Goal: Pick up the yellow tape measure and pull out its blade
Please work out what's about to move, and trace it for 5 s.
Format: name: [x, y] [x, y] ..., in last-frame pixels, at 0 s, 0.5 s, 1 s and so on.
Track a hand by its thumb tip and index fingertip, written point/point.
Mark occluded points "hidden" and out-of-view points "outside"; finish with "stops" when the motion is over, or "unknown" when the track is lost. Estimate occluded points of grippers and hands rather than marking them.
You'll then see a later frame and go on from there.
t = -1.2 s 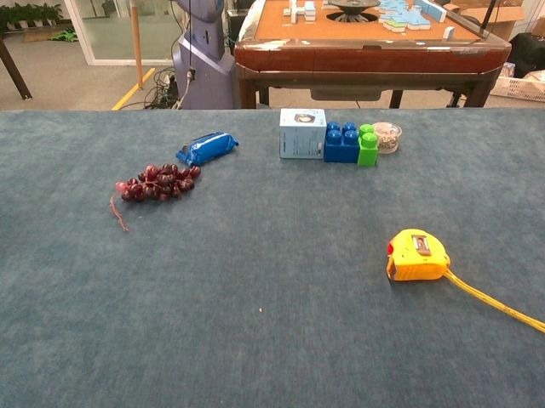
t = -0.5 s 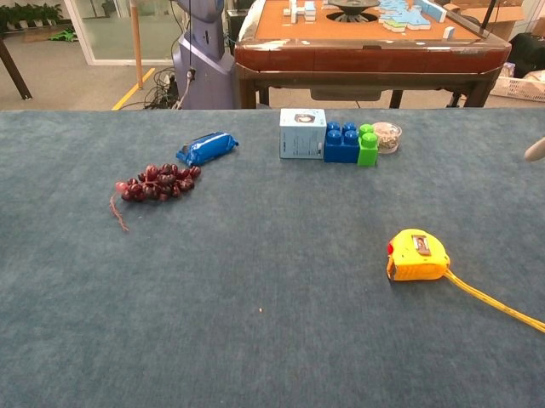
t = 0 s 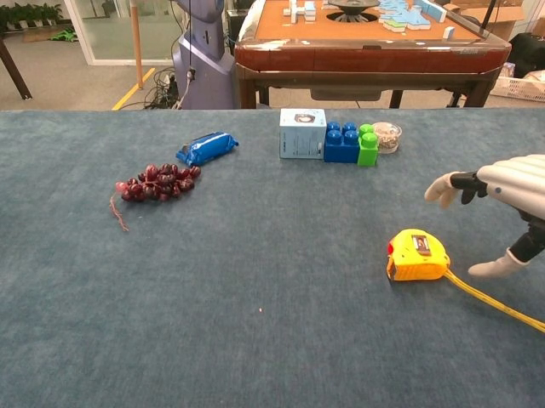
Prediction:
yellow tape measure: [419, 256] [419, 256] [414, 251] [395, 231] [333, 170] [273, 145] [253, 148] [244, 148] [239, 150] [235, 153] [235, 155]
left robot hand: outside outside outside outside [49, 158]/[60, 62] [136, 146]/[136, 66] [174, 152]/[167, 80] [192, 153]/[185, 85] [204, 148]/[197, 84] [209, 149]/[201, 87] [205, 148]/[195, 89]
right robot hand: [470, 271]/[427, 199] [436, 275]/[398, 210] [414, 270]/[385, 218] [391, 249]/[370, 211] [327, 188]/[312, 149] [264, 160]/[259, 121] [242, 162]/[242, 125] [232, 160]/[234, 125] [226, 160]/[229, 126] [222, 162]/[225, 129] [223, 164]/[226, 132]

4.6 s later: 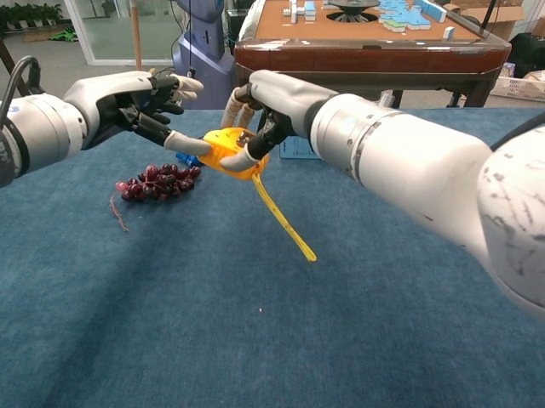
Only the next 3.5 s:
yellow tape measure: [234, 154] [236, 156] [238, 157] [241, 155] [244, 148] [245, 145] [247, 141] [279, 142]
left robot hand: [209, 149]/[202, 88] [204, 148]/[193, 90] [195, 147]/[186, 98] [181, 144]/[182, 123] [176, 143]/[172, 136] [173, 138]/[166, 133] [165, 137]/[158, 132] [141, 128]/[134, 124]
right robot hand: [221, 162]/[224, 129] [223, 164]/[226, 132] [225, 165]/[228, 134] [227, 161]/[231, 133] [231, 154]/[235, 128] [232, 150]/[238, 125] [236, 148]/[240, 122] [272, 151]/[271, 123]

